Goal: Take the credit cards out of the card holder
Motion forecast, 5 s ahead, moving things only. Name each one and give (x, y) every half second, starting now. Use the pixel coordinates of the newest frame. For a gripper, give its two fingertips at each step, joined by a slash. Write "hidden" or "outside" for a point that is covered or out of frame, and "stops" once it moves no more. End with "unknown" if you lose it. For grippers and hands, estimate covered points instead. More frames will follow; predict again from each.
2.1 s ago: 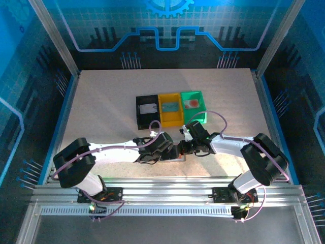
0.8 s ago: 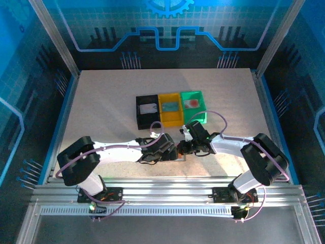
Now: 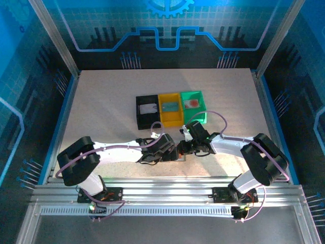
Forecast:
robot's left gripper: (157, 156)/(174, 155) (159, 156)/(175, 155) (162, 154)/(177, 153) (163, 154)/(178, 153) (162, 153)/(178, 152) (163, 149)/(178, 147) (163, 147)/(179, 146) (162, 149)/(178, 147) (156, 155)/(170, 155) (154, 155)/(165, 154) (152, 153)/(159, 152)

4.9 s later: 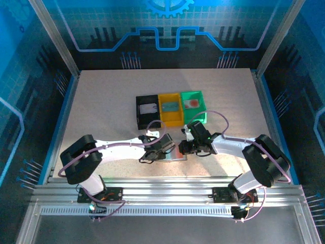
robot's left gripper: (152, 153)/(160, 152) (151, 153)/(158, 152) (158, 153)/(164, 151) (159, 154)/(165, 153) (157, 155)/(163, 154) (158, 155)/(163, 154) (156, 156)/(162, 155) (158, 155)/(162, 155) (159, 155)/(161, 155) (160, 154)/(161, 154) (161, 154)/(161, 154)

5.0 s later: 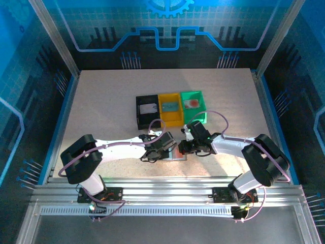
teal credit card: (166, 150) (167, 150) (170, 150) hidden hidden hidden hidden hidden hidden (176, 150) (176, 150)
robot's left gripper: (161, 154)/(161, 154) (162, 152)/(163, 152) (169, 149)/(171, 149) (171, 151)/(174, 150) (173, 150)/(177, 149) (173, 150)/(178, 150) (173, 151)/(178, 150) (171, 151)/(179, 150) (170, 152)/(179, 151) stops
robot's right gripper: (180, 149)/(180, 149) (180, 149)/(180, 149) (180, 149)/(180, 149) (181, 150)/(181, 150) (182, 149)/(182, 149) (184, 147)/(184, 147) (182, 147)/(184, 147) stops

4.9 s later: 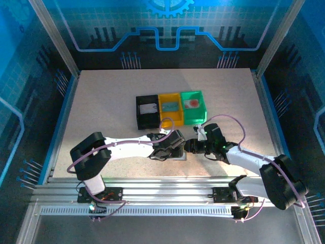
robot's left gripper: (168, 153)/(179, 152) (164, 154)/(175, 153) (158, 154)/(169, 152) (156, 148)/(167, 146) (164, 151)/(174, 149) (168, 150)/(177, 149) (169, 150)/(177, 149) (170, 150)/(177, 149) (170, 150)/(176, 149) (168, 149)/(174, 149) (168, 149)/(173, 149)
robot's right gripper: (183, 145)/(187, 146) (183, 147)/(186, 147) (182, 148)/(185, 148) (181, 149)/(183, 149) stops

